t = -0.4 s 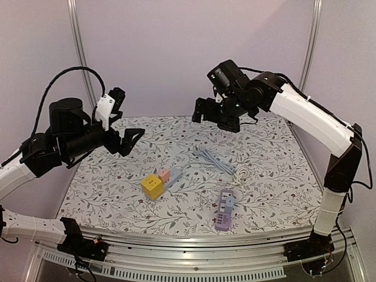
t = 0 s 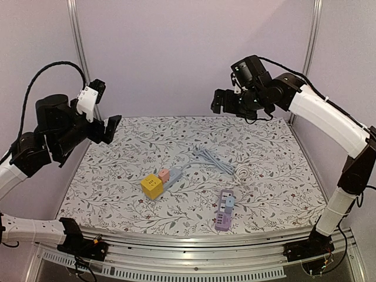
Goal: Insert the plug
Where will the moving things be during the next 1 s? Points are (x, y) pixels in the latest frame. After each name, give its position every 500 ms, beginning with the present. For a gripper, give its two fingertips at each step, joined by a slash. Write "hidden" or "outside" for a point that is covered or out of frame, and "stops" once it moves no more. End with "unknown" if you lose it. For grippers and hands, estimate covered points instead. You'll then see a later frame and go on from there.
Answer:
robot's left gripper: (94, 104)/(120, 117) (62, 109)/(88, 112) (56, 133)/(78, 124)
robot's right gripper: (213, 106)/(238, 112) (274, 93)/(293, 108) (274, 94)/(292, 110)

